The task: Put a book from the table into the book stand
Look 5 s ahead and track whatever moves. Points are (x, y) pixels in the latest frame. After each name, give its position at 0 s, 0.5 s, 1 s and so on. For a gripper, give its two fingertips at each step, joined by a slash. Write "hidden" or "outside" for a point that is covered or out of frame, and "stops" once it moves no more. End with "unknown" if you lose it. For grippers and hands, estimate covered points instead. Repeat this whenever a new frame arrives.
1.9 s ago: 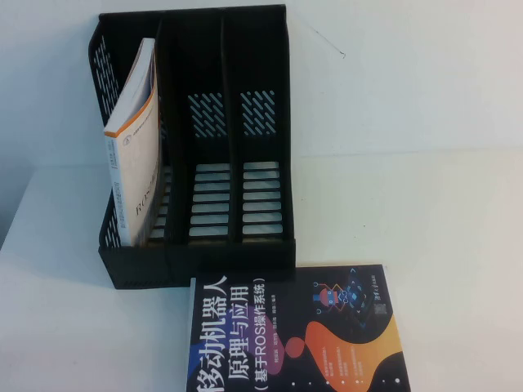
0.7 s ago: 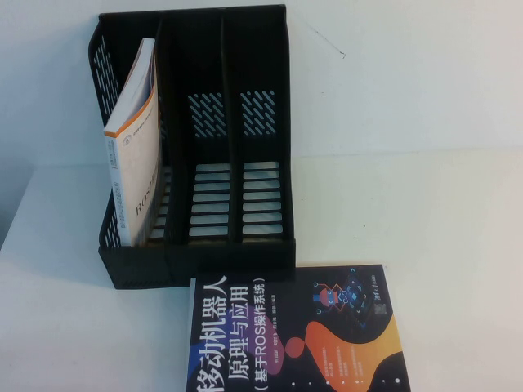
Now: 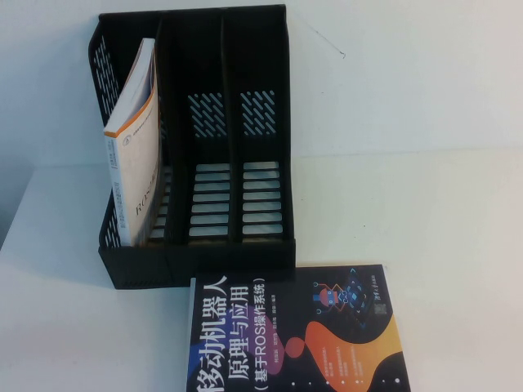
dark book with orange and purple cover art: (294, 336) (294, 336) (294, 336) (294, 336) (294, 336) (294, 336) (294, 336) (257, 336) stops
left gripper: outside outside outside (29, 346)/(32, 359) (127, 331)/(128, 341) (137, 323)/(138, 335) (136, 305)/(137, 316) (144, 300)/(132, 317) (149, 307)/(138, 327) (154, 313)/(143, 338) (159, 320)/(149, 349)
right gripper: outside outside outside outside (500, 305)/(503, 321) (411, 317)/(414, 332) (396, 322)/(400, 337) (358, 314)/(361, 331) (393, 299)/(397, 316) (428, 284)/(433, 301) (463, 269)/(468, 287)

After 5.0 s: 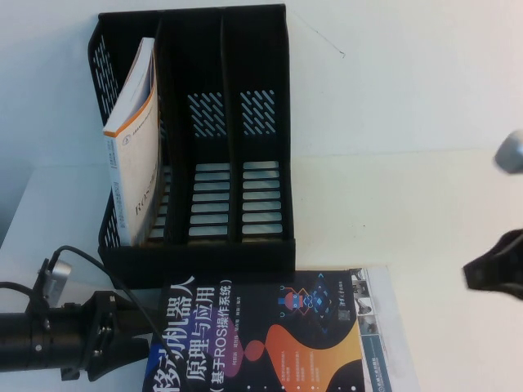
dark book with orange and purple cover art: (257, 337) (246, 337) (236, 334) (235, 329) (230, 310) (202, 240) (144, 138) (109, 91) (134, 92) (148, 94) (141, 87)
white book with orange trim: (135, 147) (135, 147) (135, 147) (135, 147) (135, 147) (135, 147) (135, 147) (126, 147) (114, 147) stops
left gripper: (159, 320)/(149, 349) (164, 320)/(152, 348) (165, 323)/(151, 347) (162, 322)/(150, 342) (156, 298)/(147, 312) (129, 226)/(120, 233) (63, 79)/(54, 83) (44, 14)/(33, 17) (102, 20)/(90, 25) (123, 25)/(110, 30) (111, 14)/(99, 20)
right gripper: (463, 269)/(468, 287) (381, 290)/(386, 307) (324, 297)/(329, 313) (337, 276)/(342, 291) (380, 242)/(387, 259) (403, 235)/(412, 254) (413, 234)/(423, 253) stops

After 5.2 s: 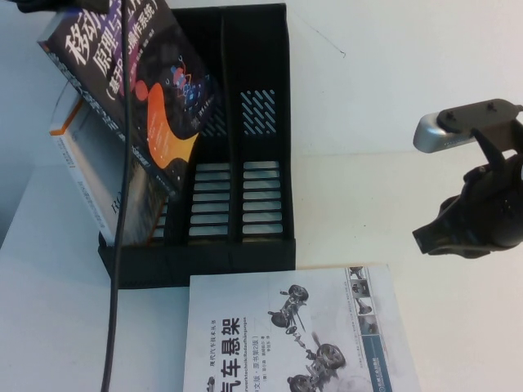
dark book with orange and purple cover art: (137, 80) (150, 97) (162, 113) (164, 117) (163, 116) (162, 114) (160, 98) (155, 81) (168, 119) (177, 142) (177, 142)
left gripper: (108, 4)/(96, 10) (129, 24)/(116, 28) (151, 43)/(136, 47) (152, 47)/(138, 51) (148, 47)/(134, 51) (145, 45)/(131, 48) (147, 34)/(133, 38) outside outside (185, 37)/(150, 51) outside
right gripper: (413, 233)/(422, 252) (413, 233)/(423, 253) (413, 233)/(423, 253) (413, 234)/(423, 253) (413, 234)/(423, 253) (412, 235)/(422, 255) (406, 239)/(415, 259) (404, 233)/(413, 252) (403, 229)/(412, 248) (405, 227)/(414, 246) (409, 226)/(418, 246)

